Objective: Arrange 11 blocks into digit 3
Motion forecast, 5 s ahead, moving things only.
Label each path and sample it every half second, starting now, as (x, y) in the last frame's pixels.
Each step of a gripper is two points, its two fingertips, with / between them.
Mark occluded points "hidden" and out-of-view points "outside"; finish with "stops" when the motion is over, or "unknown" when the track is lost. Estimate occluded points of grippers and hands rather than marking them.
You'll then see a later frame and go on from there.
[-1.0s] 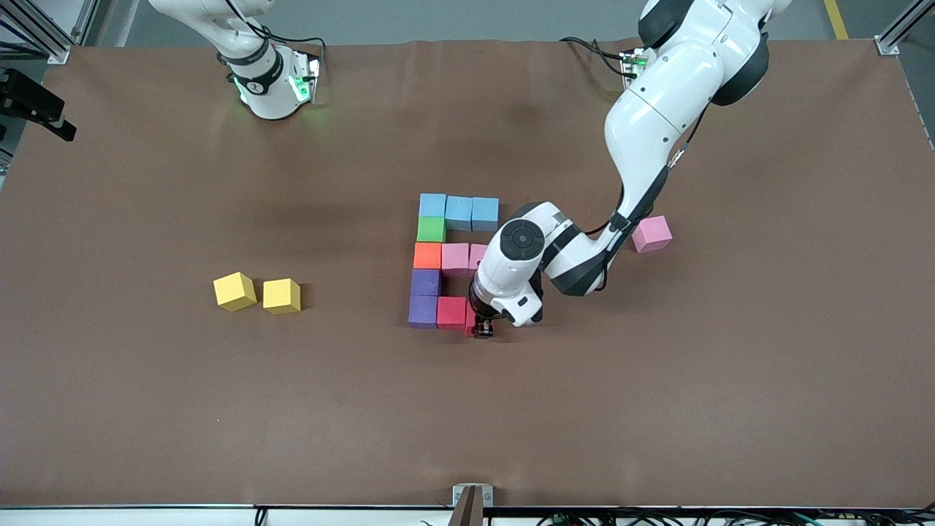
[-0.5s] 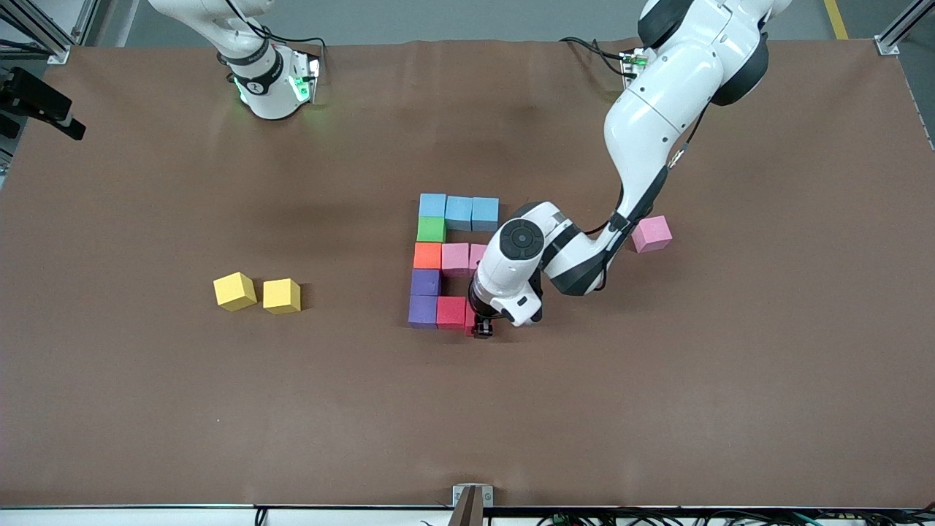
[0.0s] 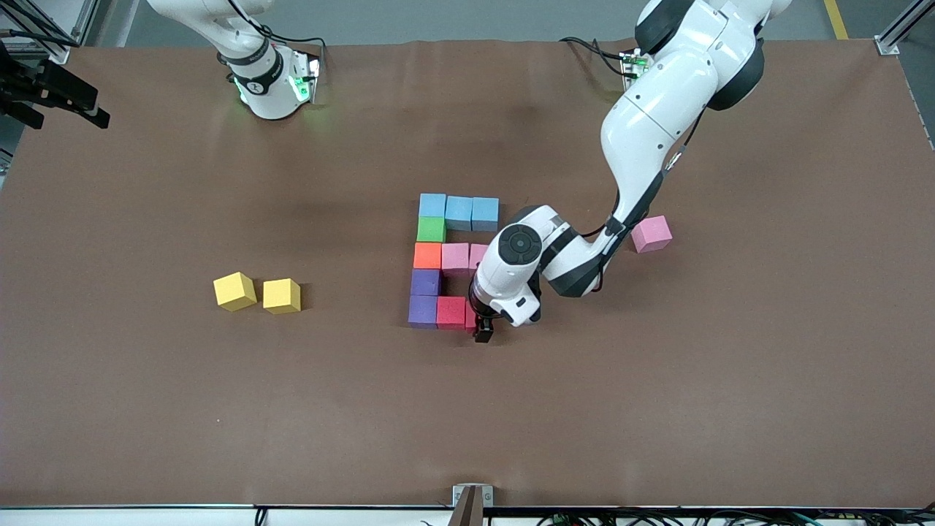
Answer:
robot's left gripper: (477, 335)/(477, 299) (478, 338)/(478, 300) (484, 329)/(485, 291) (537, 331)/(539, 289) (612, 321)/(630, 284) (676, 304)/(718, 289) (733, 274)/(782, 264) (805, 222)/(860, 217) (832, 215)/(892, 209) stops
robot's right gripper: (46, 124)/(107, 123) (28, 125)/(90, 127) (13, 127)/(77, 128) (13, 129)/(77, 130) (15, 129)/(80, 130) (9, 129)/(75, 131) (9, 129)/(75, 131) (5, 130)/(72, 132) (3, 132)/(70, 135) stops

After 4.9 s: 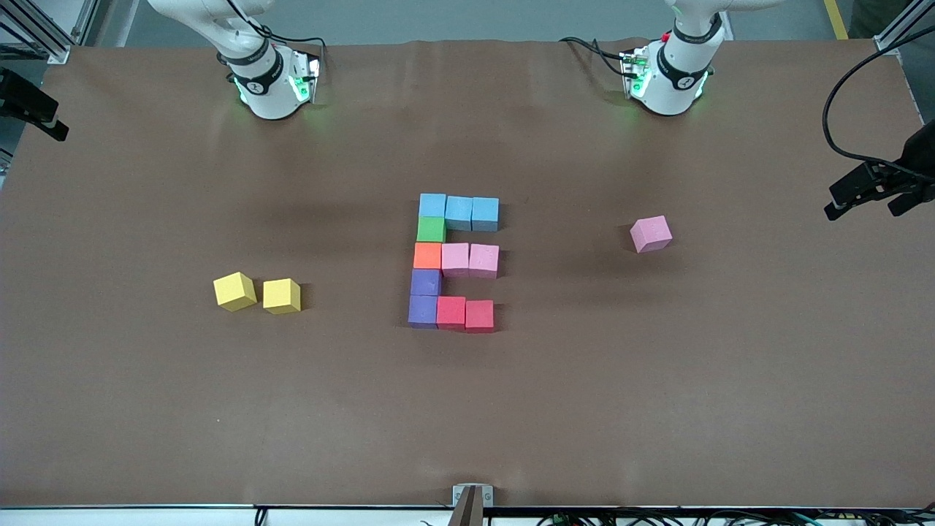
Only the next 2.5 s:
robot's left gripper: (830, 217)/(889, 213) (838, 215)/(897, 210) (840, 215)/(901, 211) (847, 201)/(911, 197) (842, 194)/(906, 192) (841, 194)/(905, 191)

